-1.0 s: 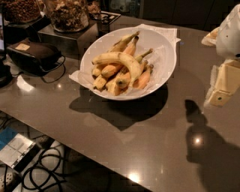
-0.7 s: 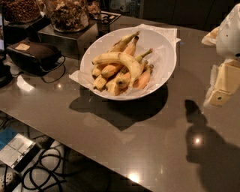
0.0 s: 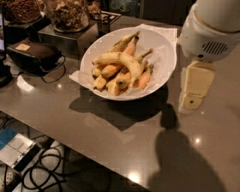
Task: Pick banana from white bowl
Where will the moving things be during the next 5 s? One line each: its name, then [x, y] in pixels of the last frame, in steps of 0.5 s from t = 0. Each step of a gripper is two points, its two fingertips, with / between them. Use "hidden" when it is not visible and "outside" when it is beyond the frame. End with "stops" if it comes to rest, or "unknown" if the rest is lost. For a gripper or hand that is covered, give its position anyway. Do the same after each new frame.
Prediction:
robot gripper: [185, 112]/[178, 42] [168, 110]/[160, 40] [159, 104]/[156, 35] [139, 88]/[141, 26] [131, 78]/[136, 21] [127, 72]/[134, 20] [123, 71]/[130, 23] [118, 70]/[127, 25] [114, 69]/[122, 28] [119, 67]/[127, 32] [123, 64]/[131, 37]

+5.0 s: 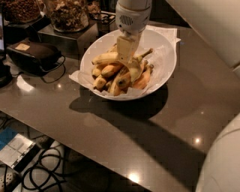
curved yellow banana: [121, 62] [121, 62] [121, 63] [121, 65] [119, 64] [116, 65] [111, 65] [104, 64] [98, 64] [81, 62] [64, 60]
robot gripper: [123, 64]/[131, 37] [123, 70]/[130, 47] [124, 72]/[130, 53] [125, 71]/[130, 56] [123, 69]/[127, 56] [120, 70]/[124, 56] [114, 69]/[119, 55] [108, 68]/[112, 53] [101, 67]/[106, 52] [85, 65]/[89, 51] [68, 63]/[73, 49]

